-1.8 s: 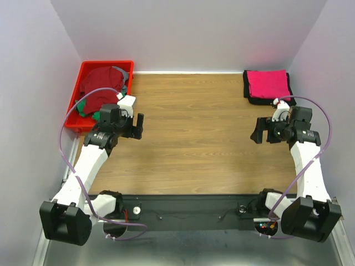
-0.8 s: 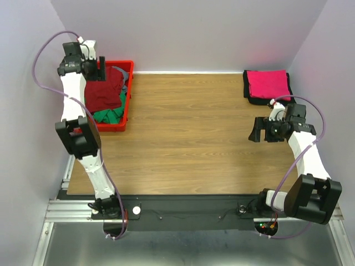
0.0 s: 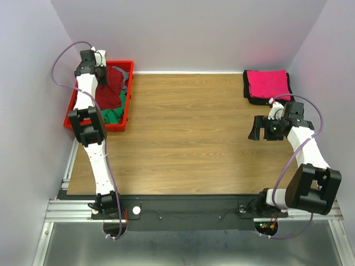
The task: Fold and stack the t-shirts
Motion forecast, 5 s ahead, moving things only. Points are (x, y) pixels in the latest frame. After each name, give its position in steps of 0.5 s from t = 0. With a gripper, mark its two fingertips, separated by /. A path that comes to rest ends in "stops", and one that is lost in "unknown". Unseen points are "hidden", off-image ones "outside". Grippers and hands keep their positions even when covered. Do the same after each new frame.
dark red t-shirt: (102, 89) (113, 78) (197, 90) (214, 143) (215, 151) (215, 151) (214, 149) (215, 132) (220, 108) (202, 123) (206, 98)
robot's left gripper: (105, 83)/(105, 83) (111, 46)/(111, 46) (182, 39)/(182, 39) (134, 96)/(146, 100) (170, 126)/(176, 138) (176, 137)/(182, 149) (161, 130)/(161, 130) (153, 104)/(153, 104) (149, 48)/(149, 48) (139, 113)/(139, 113) (143, 80)/(143, 80)
robot's right gripper: (249, 137)/(265, 137) (249, 136)/(265, 136) (252, 129)/(269, 130) (253, 131)/(270, 130) (257, 147)/(266, 145) (261, 158)/(269, 156) (267, 147)/(267, 147) (271, 126)/(271, 126) (295, 82)/(295, 82) (293, 123)/(293, 123) (287, 85)/(287, 85)

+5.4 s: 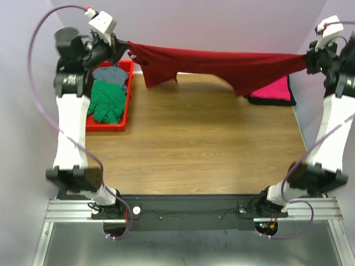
dark red t-shirt: (218, 66) (196, 125) (199, 138) (198, 138) (197, 138) (196, 135) (196, 135) (196, 136) stops
robot's left gripper: (130, 45)/(130, 45) (137, 148)/(137, 149) (133, 134)/(138, 142) (148, 134)/(152, 138) (150, 115)/(153, 117) (153, 114)/(156, 124) (177, 168)/(176, 176) (178, 171)/(177, 177) (163, 186)/(158, 194) (165, 175)/(162, 181) (161, 176)/(158, 182)
robot's right gripper: (305, 56)/(305, 56) (276, 144)/(277, 143) (271, 151)/(278, 141) (246, 138)/(249, 135) (244, 148)/(249, 145) (239, 138)/(245, 134) (243, 143)/(249, 140) (246, 142)/(253, 139) (248, 144)/(255, 141) (248, 146)/(254, 143) (252, 166)/(258, 162)

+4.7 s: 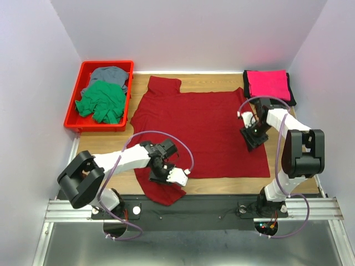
dark red t-shirt: (195, 137) (195, 138) (195, 139) (195, 143) (195, 145) (194, 146) (194, 148) stops
robot's left gripper: (162, 178)/(159, 183) (159, 153)/(159, 159) (148, 140)/(150, 145) (144, 164)/(145, 172) (149, 132)/(151, 137) (142, 142)/(144, 147) (150, 117)/(154, 124) (150, 81)/(156, 86) (149, 84)/(156, 88) (151, 94)/(159, 98) (154, 93)/(160, 96)
robot's right gripper: (249, 151)/(255, 148) (251, 151)/(257, 147) (246, 142)/(251, 140) (252, 162)/(257, 158) (248, 134)/(253, 131) (248, 143)/(252, 140) (251, 125)/(259, 122) (254, 114)/(260, 114) (253, 112)/(260, 113) (252, 113)/(258, 113) (254, 113)/(256, 113)

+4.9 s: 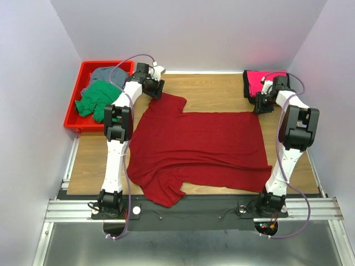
dark red t-shirt: (194, 150) (194, 150) (195, 140) (196, 132) (196, 135) (196, 139) (197, 143) (197, 146) stops
robot's left gripper: (154, 93)/(161, 97) (158, 94)/(158, 94) (157, 79)/(157, 79) (154, 59)/(154, 59) (152, 73)/(152, 73) (150, 87)/(150, 87) (154, 106)/(154, 106) (150, 122)/(150, 122) (148, 114)/(148, 114) (143, 105)/(143, 105) (143, 118)/(146, 123)
robot's right gripper: (253, 113)/(257, 113) (254, 113)/(254, 113) (259, 96)/(259, 96) (261, 87)/(261, 87) (259, 97)/(259, 97) (263, 96)/(263, 96) (262, 97)/(262, 97) (261, 115)/(261, 115) (264, 109)/(264, 109) (266, 111)/(266, 111) (262, 119)/(270, 116)

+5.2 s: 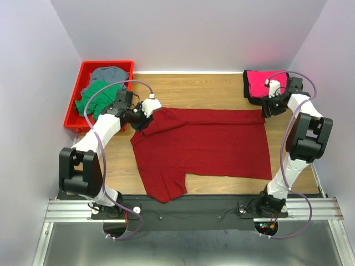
dark red t-shirt: (197, 146) (197, 146) (197, 146) (197, 146) (197, 146) (197, 146) (197, 146) (197, 146) (197, 146) (197, 142) (197, 136)
robot's left gripper: (144, 120)/(147, 126) (151, 111)/(155, 117) (155, 111)/(159, 116) (160, 111)/(164, 117) (166, 110)/(170, 116) (170, 116)/(171, 117) (179, 125)/(179, 126) (173, 133)/(174, 140) (158, 127)/(162, 132) (154, 132)/(157, 136) (154, 121)/(158, 127)
robot's right gripper: (262, 116)/(271, 113) (257, 114)/(261, 112) (256, 125)/(259, 124) (260, 127)/(262, 125) (260, 128)/(262, 127) (261, 128)/(263, 127) (262, 128)/(263, 127) (261, 125)/(263, 124) (250, 119)/(252, 118) (251, 123)/(253, 122) (247, 120)/(254, 117)

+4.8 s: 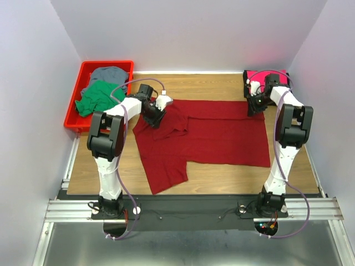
dark red t-shirt: (197, 136) (197, 136) (197, 136) (197, 136) (197, 136) (197, 136) (196, 136) (195, 137) (196, 129) (196, 126) (196, 125)
robot's left gripper: (155, 123)/(159, 127) (149, 124)/(152, 133) (142, 148)/(144, 158) (142, 149)/(144, 158) (142, 150)/(144, 159) (145, 155)/(147, 164) (146, 161)/(146, 161) (141, 156)/(141, 156) (143, 139)/(143, 139) (146, 124)/(146, 124) (147, 122)/(148, 122)
robot's right gripper: (250, 116)/(252, 115) (254, 126)/(262, 120) (261, 169)/(265, 164) (264, 168)/(268, 161) (264, 168)/(267, 163) (265, 166)/(265, 166) (266, 164)/(266, 164) (269, 159)/(269, 159) (267, 142)/(267, 142) (263, 129)/(263, 129) (261, 130)/(262, 128)

